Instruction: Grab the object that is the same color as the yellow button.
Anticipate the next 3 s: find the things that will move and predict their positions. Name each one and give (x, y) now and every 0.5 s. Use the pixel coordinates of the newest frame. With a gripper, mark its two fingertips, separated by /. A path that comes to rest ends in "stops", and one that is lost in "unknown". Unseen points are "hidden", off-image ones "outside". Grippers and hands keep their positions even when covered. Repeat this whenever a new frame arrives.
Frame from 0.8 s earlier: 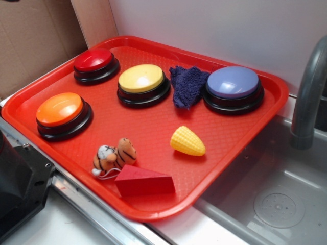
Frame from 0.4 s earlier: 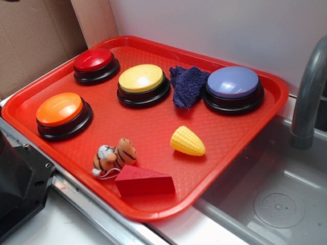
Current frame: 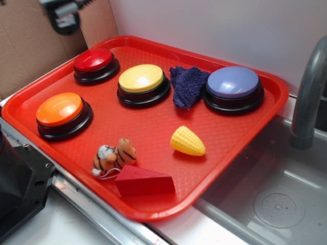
yellow toy corn: (188, 141) (188, 141) (188, 141) (191, 142) (197, 143) (193, 135) (149, 88)
red wedge block: (144, 182) (144, 182) (144, 182) (146, 182) (149, 181) stops
robot's right gripper: (62, 4)/(75, 29) (152, 45)/(138, 84) (189, 98)/(163, 134) (191, 128)/(165, 161) (204, 138)/(183, 172) (215, 146)/(202, 173) (171, 118)/(168, 144)

